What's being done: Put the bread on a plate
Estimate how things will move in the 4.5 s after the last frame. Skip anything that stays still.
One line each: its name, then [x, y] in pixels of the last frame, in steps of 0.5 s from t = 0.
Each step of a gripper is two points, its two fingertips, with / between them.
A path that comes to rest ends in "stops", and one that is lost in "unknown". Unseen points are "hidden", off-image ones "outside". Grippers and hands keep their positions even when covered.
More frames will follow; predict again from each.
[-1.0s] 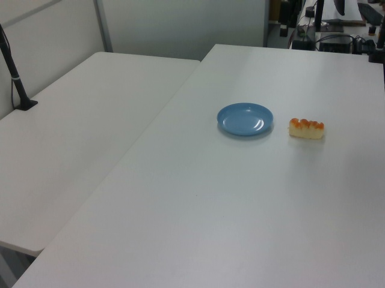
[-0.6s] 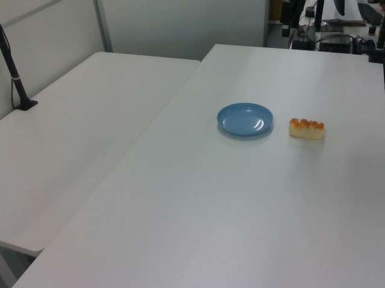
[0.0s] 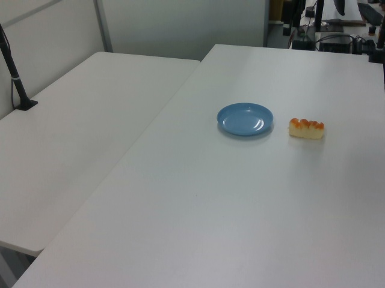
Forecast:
bread: [306, 129] [306, 129] [306, 129] [306, 129] [306, 129] [306, 128] [289, 104] [262, 99] [251, 113] [251, 114]
gripper: [296, 29]/[287, 37] [304, 44]/[297, 53] [312, 69]/[308, 80] [313, 97]/[311, 110] [312, 115]/[311, 129] [308, 129]/[307, 139] [296, 113]/[295, 118] [263, 102]/[260, 106] [257, 111]/[248, 122] [259, 77]/[246, 88]

